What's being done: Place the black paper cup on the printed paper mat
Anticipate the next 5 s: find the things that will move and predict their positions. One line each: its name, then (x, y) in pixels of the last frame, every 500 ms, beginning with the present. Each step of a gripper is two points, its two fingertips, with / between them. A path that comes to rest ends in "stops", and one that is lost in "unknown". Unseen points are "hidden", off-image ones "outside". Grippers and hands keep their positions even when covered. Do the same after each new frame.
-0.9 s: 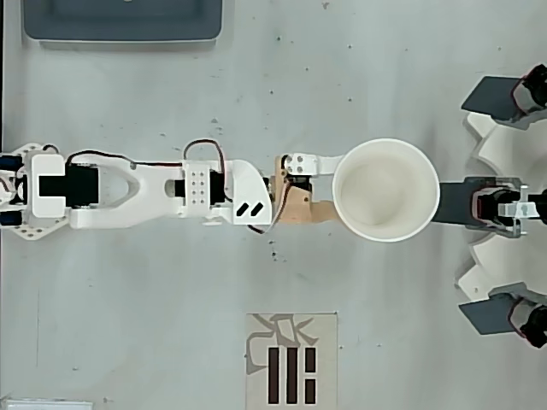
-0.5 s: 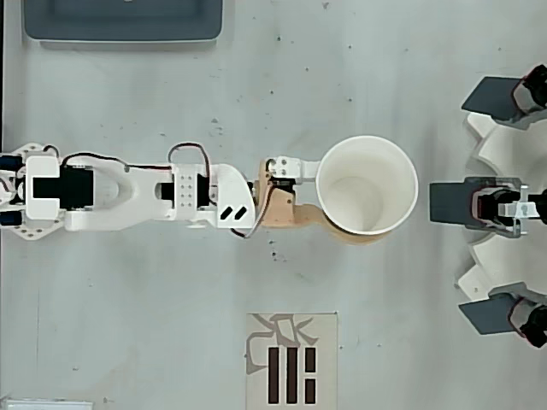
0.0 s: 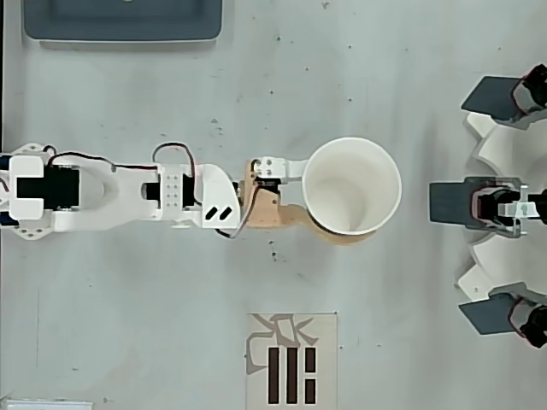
black paper cup with white interior: (351, 187) (309, 191) (261, 202) (234, 237) (227, 278) (233, 327) (252, 363) (273, 384) (288, 395) (292, 393) (293, 393)
gripper: (348, 199)/(348, 196) (311, 199)/(311, 195) (263, 203)/(263, 200) (245, 237)/(245, 236) (235, 272)/(236, 270) (244, 316)/(244, 314) (262, 354)/(263, 353) (286, 383)/(286, 382) (297, 391)/(297, 390) (298, 388)/(298, 387) (293, 398)/(303, 385)

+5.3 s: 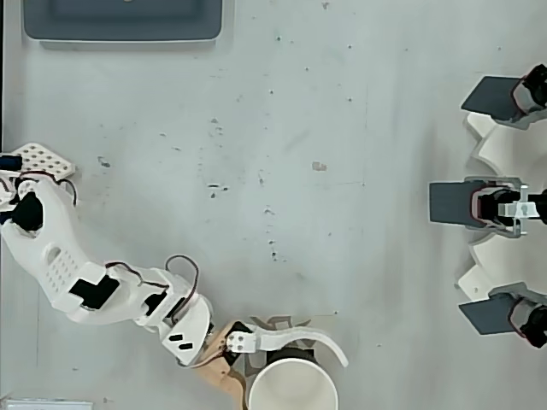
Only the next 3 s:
gripper: (283, 407)/(311, 374) (265, 394)/(303, 351) (230, 394)/(273, 350) (207, 374)/(246, 331) (228, 327)/(244, 299) (258, 245)/(262, 225) (301, 215)/(302, 194)

